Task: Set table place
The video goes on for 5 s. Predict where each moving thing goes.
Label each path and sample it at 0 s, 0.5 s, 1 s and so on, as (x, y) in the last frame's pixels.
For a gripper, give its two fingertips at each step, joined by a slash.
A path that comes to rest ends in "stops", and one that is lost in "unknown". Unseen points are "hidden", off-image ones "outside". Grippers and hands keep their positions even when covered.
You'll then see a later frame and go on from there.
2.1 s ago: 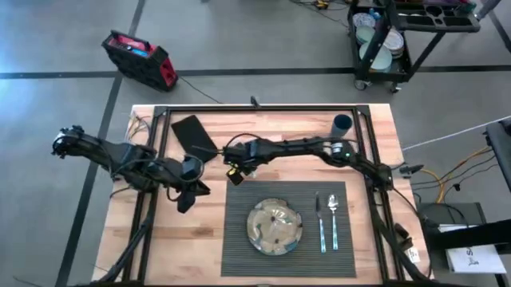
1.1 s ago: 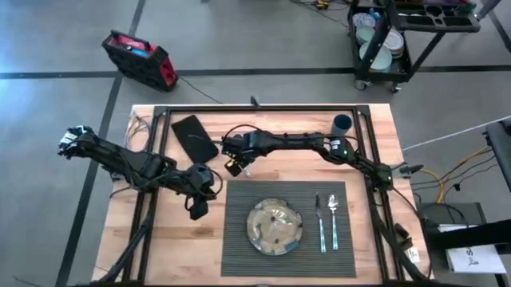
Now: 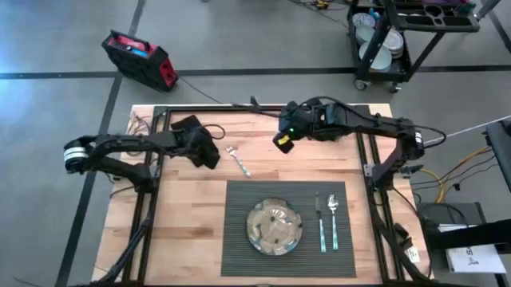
black folded napkin: (195, 140) (195, 140) (195, 140) (195, 140) (197, 147) (199, 153) (203, 158) (206, 163) (207, 171) stops
left gripper: (203, 155)/(200, 143) (202, 158)/(199, 148) (201, 160)/(199, 152) (200, 163)/(198, 156) (202, 170)/(201, 164) (205, 176)/(204, 171) (205, 178)/(205, 173) (204, 177)/(204, 172) (204, 183)/(205, 177) (200, 184)/(200, 177) (192, 182)/(191, 173)
right gripper: (285, 141)/(291, 132) (290, 144)/(296, 135) (296, 147)/(302, 138) (301, 150)/(307, 141) (300, 150)/(306, 141) (299, 149)/(305, 140) (298, 149)/(304, 140) (298, 148)/(303, 140) (297, 148)/(303, 139) (288, 142)/(294, 133) (272, 133)/(278, 125)

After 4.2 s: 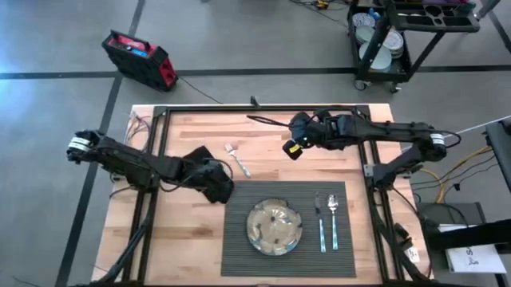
left gripper: (204, 185)/(206, 179) (196, 183)/(197, 176) (188, 181)/(187, 172) (180, 179)/(178, 168) stops
right gripper: (297, 147)/(303, 139) (281, 138)/(287, 130) (266, 129)/(272, 121) (250, 120)/(257, 112) (241, 139)/(251, 132) (237, 149)/(246, 143) (234, 154)/(244, 148) (235, 160)/(245, 154) (237, 163)/(245, 158) (240, 165)/(245, 161) (235, 165)/(239, 162)

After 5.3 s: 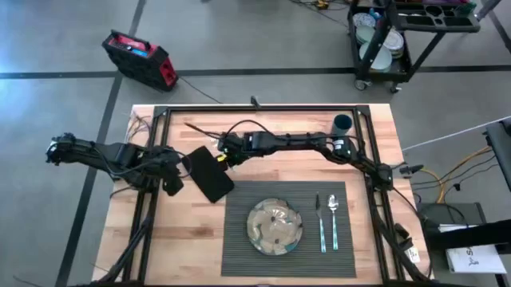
black folded napkin: (208, 175) (208, 175) (208, 175) (208, 175) (208, 175) (208, 175) (207, 185) (202, 199) (195, 211) stops
fork with light blue handle: (224, 155) (214, 166) (212, 170) (210, 174) (210, 175) (210, 175) (209, 187) (203, 203) (195, 216) stops
left gripper: (179, 179)/(177, 169) (180, 179)/(178, 169) (180, 179)/(178, 169) (180, 179)/(179, 169) (186, 179)/(184, 170) (200, 190)/(201, 185) (199, 200)/(201, 195) (192, 213)/(195, 209) (181, 222)/(185, 218) (175, 217)/(180, 211) (186, 212)/(191, 207)
right gripper: (227, 163)/(230, 160) (216, 172)/(220, 170) (214, 176)/(218, 173) (212, 179)/(216, 177) (210, 177)/(218, 171) (227, 162)/(236, 156) (238, 156)/(247, 152) (249, 154)/(259, 151) (277, 156)/(285, 151) (330, 156)/(335, 147) (318, 173)/(320, 163)

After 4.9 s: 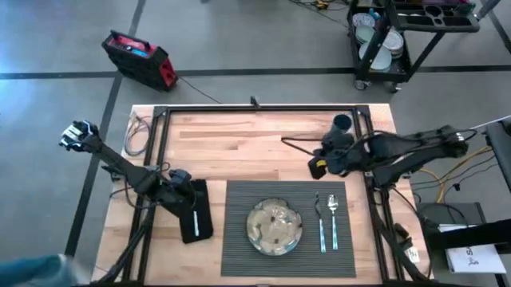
fork with light blue handle: (195, 216) (195, 216) (195, 216) (196, 216) (198, 216) (198, 216) (200, 216) (201, 216) (203, 217) (204, 214) (204, 210)
left gripper: (185, 212)/(190, 206) (189, 213)/(194, 207) (191, 217)/(196, 212) (192, 215)/(197, 211) (194, 214)/(199, 210) (195, 214)/(199, 210) (196, 214)/(202, 210) (197, 214)/(204, 211) (199, 216)/(206, 214) stops

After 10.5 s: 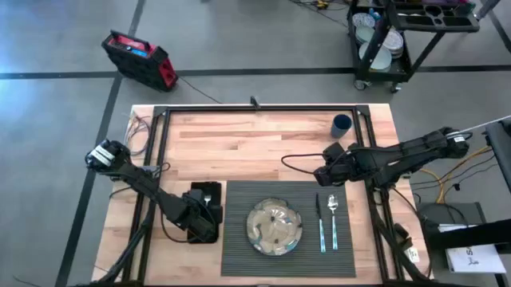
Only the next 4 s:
right gripper: (323, 181)/(323, 171) (322, 181)/(322, 171) (310, 177)/(307, 166) (279, 196)/(276, 185) (250, 221)/(247, 211) (240, 231)/(238, 220) stops

